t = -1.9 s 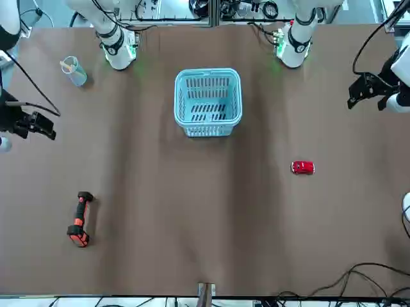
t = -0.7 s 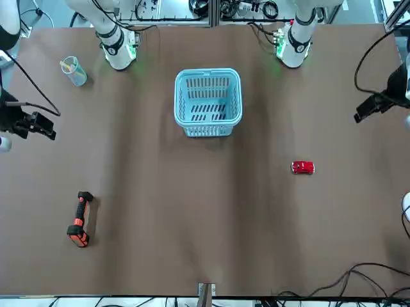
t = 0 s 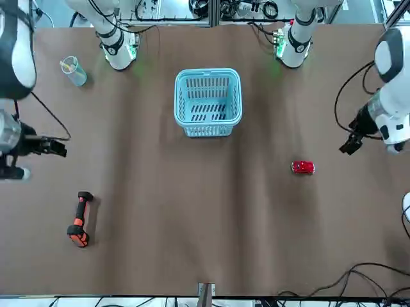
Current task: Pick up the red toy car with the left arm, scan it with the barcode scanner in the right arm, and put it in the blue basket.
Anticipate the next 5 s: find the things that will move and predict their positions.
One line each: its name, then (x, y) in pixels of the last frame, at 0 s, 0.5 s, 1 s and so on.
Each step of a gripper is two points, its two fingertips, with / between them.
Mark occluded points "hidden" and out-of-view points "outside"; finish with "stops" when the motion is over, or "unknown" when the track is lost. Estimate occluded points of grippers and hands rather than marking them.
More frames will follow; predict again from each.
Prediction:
red toy car: (303, 168) (303, 168) (303, 168) (303, 168) (303, 168) (303, 168) (303, 168) (304, 168) (296, 169) (284, 167) (263, 152)
black and orange barcode scanner: (80, 220) (80, 220) (80, 220) (80, 220) (80, 220) (80, 220) (80, 220) (80, 220) (81, 220) (83, 217) (94, 203)
left gripper: (65, 149)/(66, 156) (75, 186)/(79, 190) (83, 198)/(90, 199) (81, 203)/(89, 203) (82, 210)/(89, 208) (84, 215)/(91, 212) (86, 216)/(91, 214) (86, 216)/(91, 214) (86, 216)/(90, 214) (88, 214)/(92, 212) (98, 201)/(100, 202)
right gripper: (340, 149)/(347, 154) (331, 153)/(339, 159) (320, 162)/(327, 168) (314, 164)/(319, 176) (309, 164)/(314, 179) (306, 163)/(311, 180) (306, 163)/(309, 177) (306, 164)/(309, 177) (299, 164)/(301, 178) (287, 161)/(289, 176) (267, 146)/(268, 161)

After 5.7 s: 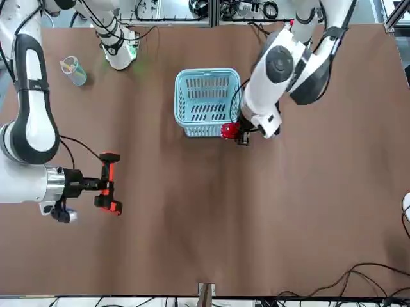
red toy car: (234, 131) (218, 143) (209, 146) (204, 144) (201, 143) (201, 143) (201, 143) (203, 123) (205, 106) (206, 88) (205, 92)
black and orange barcode scanner: (108, 184) (120, 154) (134, 138) (148, 131) (156, 127) (154, 125) (139, 132) (91, 160) (83, 186) (76, 213) (80, 216)
left gripper: (111, 184)/(111, 189) (119, 153)/(120, 158) (131, 137)/(133, 141) (147, 130)/(149, 134) (155, 126)/(157, 130) (152, 125)/(154, 129) (138, 130)/(140, 134) (92, 155)/(92, 159) (86, 182)/(87, 186) (80, 210)/(82, 212) (84, 212)/(86, 212)
right gripper: (239, 125)/(239, 141) (223, 137)/(223, 152) (214, 141)/(213, 155) (208, 139)/(208, 153) (205, 138)/(204, 152) (205, 138)/(204, 152) (205, 138)/(204, 152) (208, 118)/(206, 132) (208, 101)/(207, 114) (209, 84)/(207, 96) (207, 88)/(204, 99)

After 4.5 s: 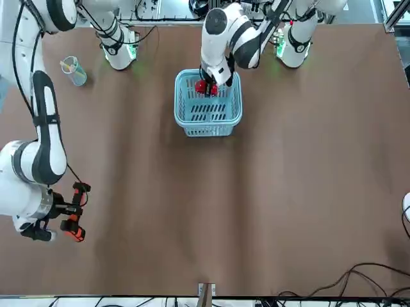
red toy car: (206, 88) (205, 92) (204, 100) (202, 104) (201, 108) (200, 112) stops
black and orange barcode scanner: (76, 213) (80, 216) (85, 214) (86, 213) stops
left gripper: (80, 210)/(82, 212) (84, 212)/(86, 212) (87, 212)/(90, 210) (89, 211)/(93, 209) (91, 210)/(95, 207) (89, 210)/(95, 208) (82, 213)/(89, 211) (66, 193)/(69, 197) (47, 161)/(47, 169) (37, 137)/(36, 144) (32, 116)/(31, 123)
right gripper: (209, 84)/(207, 96) (207, 88)/(204, 99) (206, 96)/(202, 107) (204, 100)/(200, 111) (203, 104)/(198, 114) (202, 107)/(196, 117) (202, 107)/(194, 117) (202, 103)/(195, 112) (214, 105)/(209, 112) (244, 118)/(243, 124) (281, 135)/(286, 142)

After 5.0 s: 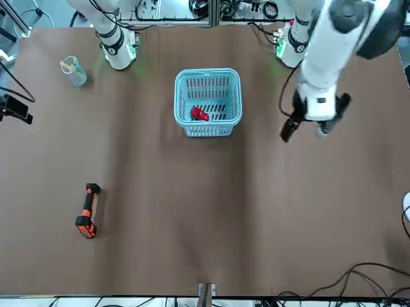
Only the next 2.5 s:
left gripper: (32, 116)/(31, 123) (33, 114)/(31, 121) (38, 114)/(36, 121) (40, 113)/(38, 120) (38, 111)/(36, 118) (37, 109)/(35, 116)
right gripper: (281, 135)/(286, 142) (316, 125)/(320, 132) (344, 108)/(346, 115) (353, 101)/(355, 108) (353, 103)/(355, 110) (352, 105)/(354, 112)

